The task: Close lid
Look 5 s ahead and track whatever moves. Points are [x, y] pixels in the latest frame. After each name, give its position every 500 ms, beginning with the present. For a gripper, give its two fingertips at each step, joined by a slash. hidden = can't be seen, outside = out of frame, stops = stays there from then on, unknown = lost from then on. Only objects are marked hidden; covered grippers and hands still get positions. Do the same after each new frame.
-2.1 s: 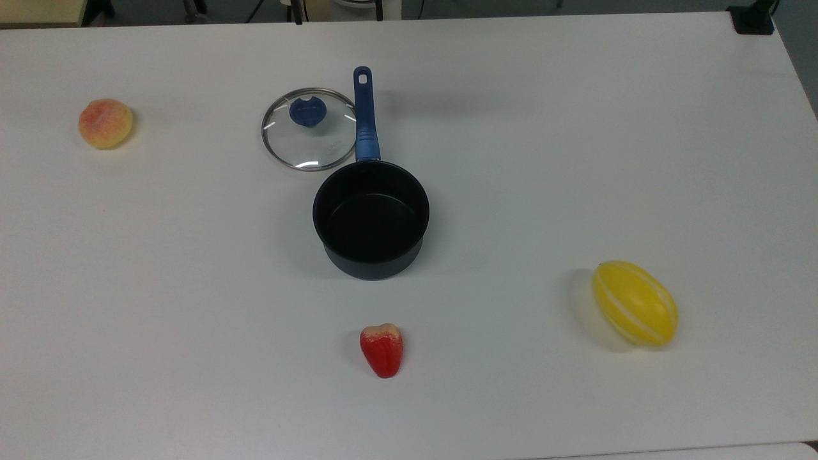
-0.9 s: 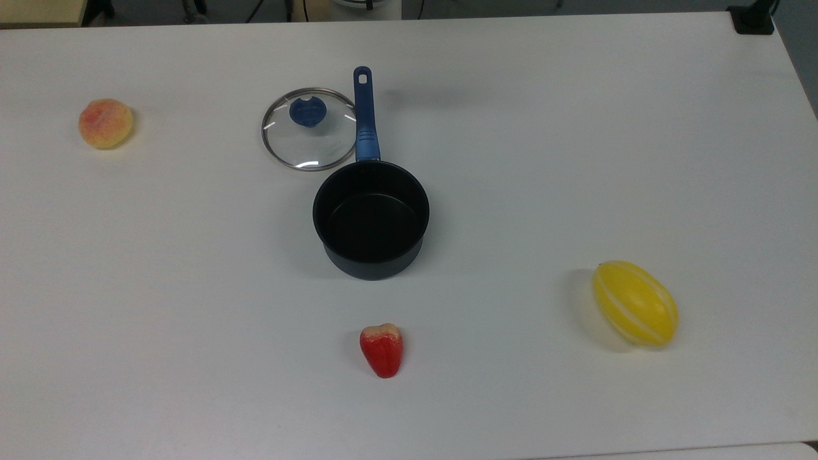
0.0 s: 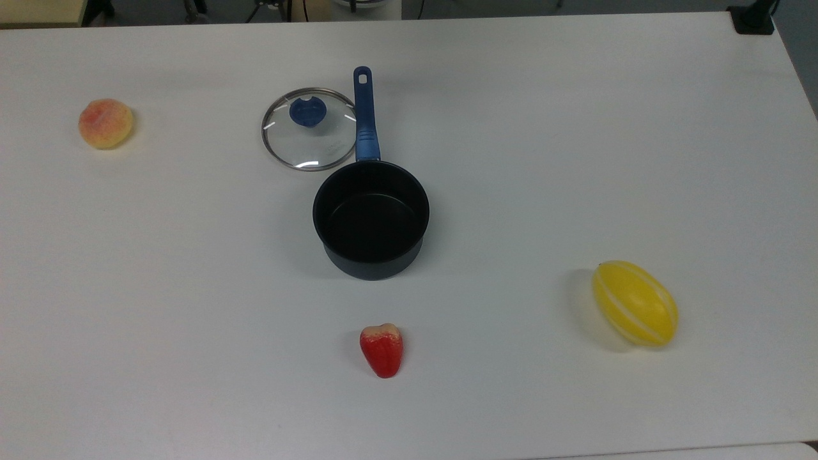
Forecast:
glass lid with blue knob: [309, 128] [309, 128] [309, 128] [309, 128] [309, 128] [309, 128] [309, 128] [309, 128] [307, 129] [287, 123] [265, 82]
gripper: [286, 17]/[348, 9] [266, 30]/[324, 18] [264, 57]/[320, 48] [269, 81]/[323, 76] [272, 97]/[325, 94] [277, 111]/[328, 108] [284, 116]/[329, 113] [290, 120]/[325, 117] [288, 119]/[324, 117] [266, 114]/[303, 111] [227, 69]/[268, 65]

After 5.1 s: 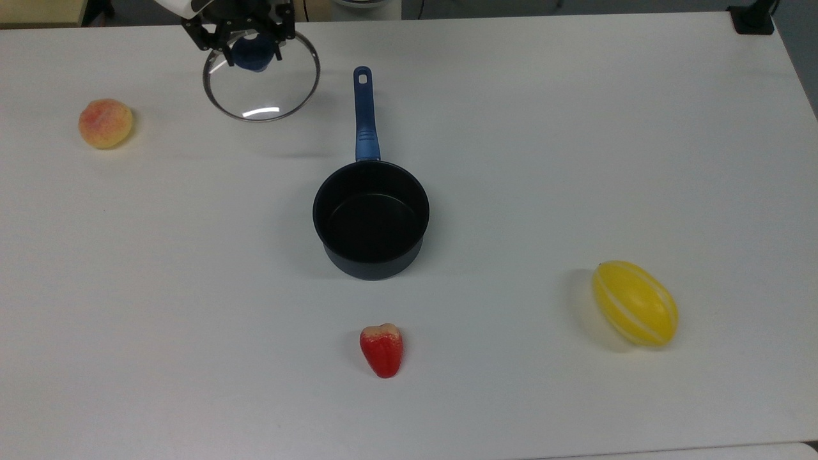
glass lid with blue knob: [261, 74] [313, 108] [358, 154] [368, 192] [369, 208] [370, 213] [368, 217] [369, 218] [373, 216] [378, 212] [378, 212]
gripper: [233, 63]/[275, 58] [286, 77]/[329, 76] [335, 138]/[378, 141] [343, 174]/[385, 177] [345, 190]/[388, 193] [347, 194]/[390, 196] [346, 201]/[389, 203] [346, 201]/[389, 203] [355, 200]/[397, 202] [355, 200]/[399, 201] [338, 162]/[403, 166]

